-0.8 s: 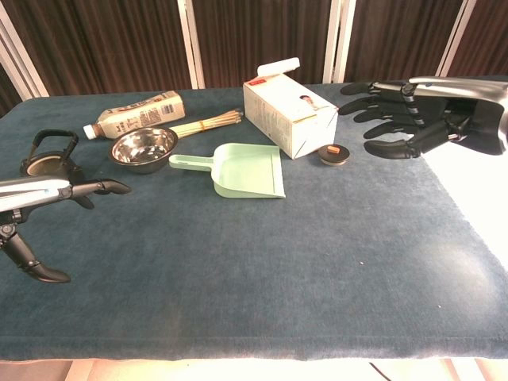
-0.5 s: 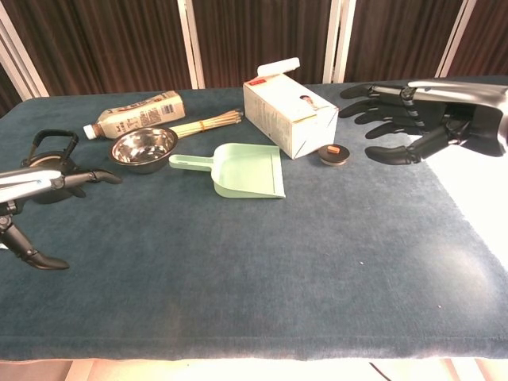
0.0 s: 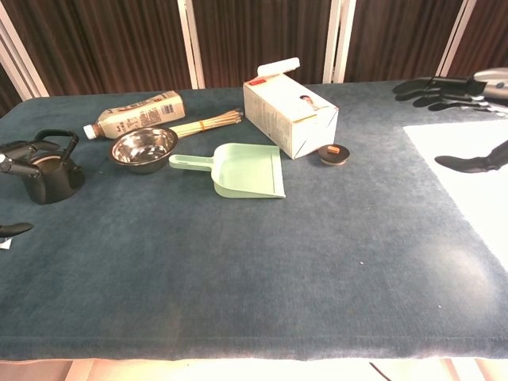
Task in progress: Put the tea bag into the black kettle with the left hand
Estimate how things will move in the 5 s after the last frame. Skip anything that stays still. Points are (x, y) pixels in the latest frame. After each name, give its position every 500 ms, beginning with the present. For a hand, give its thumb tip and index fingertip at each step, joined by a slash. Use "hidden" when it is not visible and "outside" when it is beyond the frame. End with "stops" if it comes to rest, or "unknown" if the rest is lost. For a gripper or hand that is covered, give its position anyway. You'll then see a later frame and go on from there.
tea bag: (3, 244) (3, 243) (2, 242) (3, 243) (4, 241) (4, 238) (3, 233) (7, 235) (16, 196) (27, 144) (38, 162)
left robot hand: (33, 226)/(40, 173) (23, 236)/(27, 212) (16, 246)/(18, 231) (9, 249)/(10, 236) (5, 245)/(5, 236) (4, 240)/(4, 234) (1, 233)/(1, 227) outside outside outside outside
right robot hand: (435, 160)/(393, 90) (470, 165)/(421, 96) (485, 167)/(435, 99) (486, 170)/(435, 103) (486, 172)/(435, 105) (488, 173)/(436, 107) (489, 175)/(438, 109) (491, 176)/(439, 110) (493, 177)/(442, 112) (497, 176)/(446, 113) (504, 174)/(454, 112)

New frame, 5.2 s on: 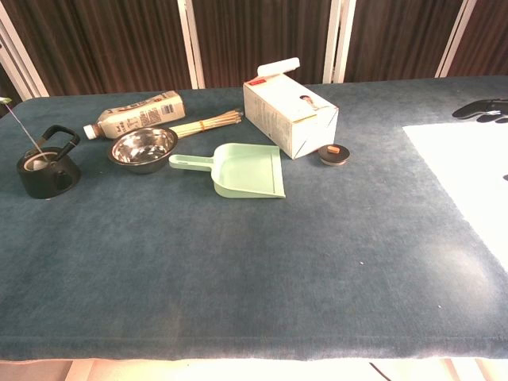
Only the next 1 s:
right robot hand: (503, 177)/(452, 115) (504, 183)/(452, 121) (506, 181)/(500, 115)

